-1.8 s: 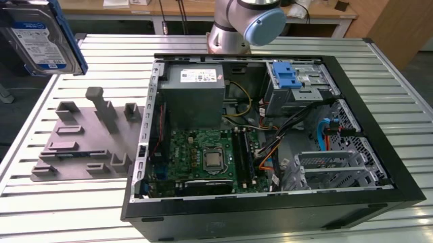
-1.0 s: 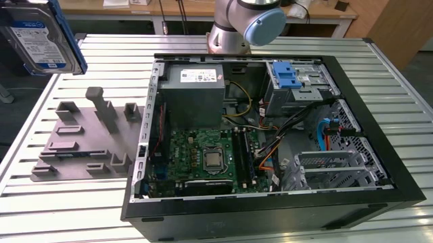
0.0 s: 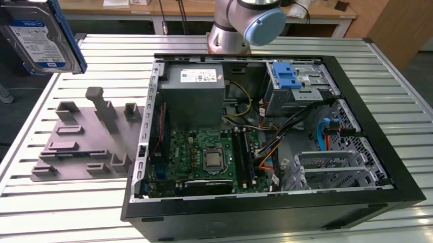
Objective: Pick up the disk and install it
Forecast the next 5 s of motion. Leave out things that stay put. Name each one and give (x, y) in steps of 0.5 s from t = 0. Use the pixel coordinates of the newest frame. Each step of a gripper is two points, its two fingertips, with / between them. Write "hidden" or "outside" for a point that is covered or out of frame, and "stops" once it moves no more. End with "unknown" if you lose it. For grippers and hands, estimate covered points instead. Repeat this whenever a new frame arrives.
hard disk in blue caddy: (41, 35) (40, 35) (39, 34) (38, 32) (37, 30) (36, 28) (36, 27) (35, 25) stops

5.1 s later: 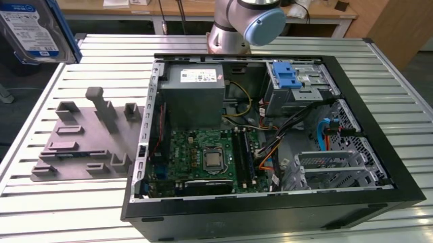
hard disk in blue caddy: (33, 22) (33, 22) (34, 21) (34, 19) (31, 13) (29, 13) stops

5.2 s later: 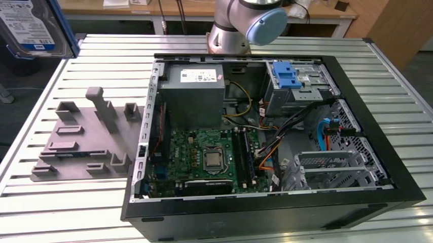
hard disk in blue caddy: (28, 14) (32, 14) (36, 14) (40, 15) (43, 15) (46, 15) (48, 15) (50, 15) (52, 15) (55, 16) (59, 16)

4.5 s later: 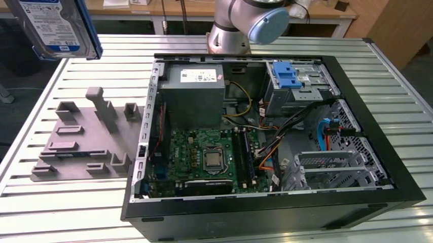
hard disk in blue caddy: (55, 16) (59, 16) (64, 16) (68, 16) (72, 17) (76, 17) (80, 18) (84, 18) (86, 20) (87, 23) (88, 26)

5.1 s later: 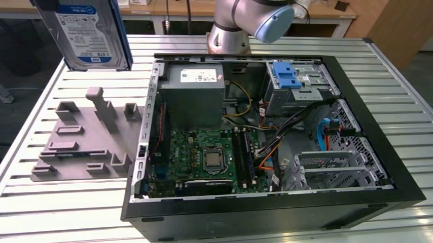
hard disk in blue caddy: (88, 27) (94, 28) (101, 29) (108, 30) (113, 31) (117, 32) (119, 33) (120, 34) (122, 36) (123, 37) (125, 39)
robot gripper: (50, 10)/(53, 5) (57, 11)/(60, 6) (64, 12)/(67, 7) (72, 14)/(74, 8) (79, 14)/(81, 9) (83, 15)/(86, 9) (85, 16)/(88, 10) (87, 17)/(90, 12) (89, 19)/(92, 13) (91, 20)/(93, 15) (93, 22)/(95, 16)

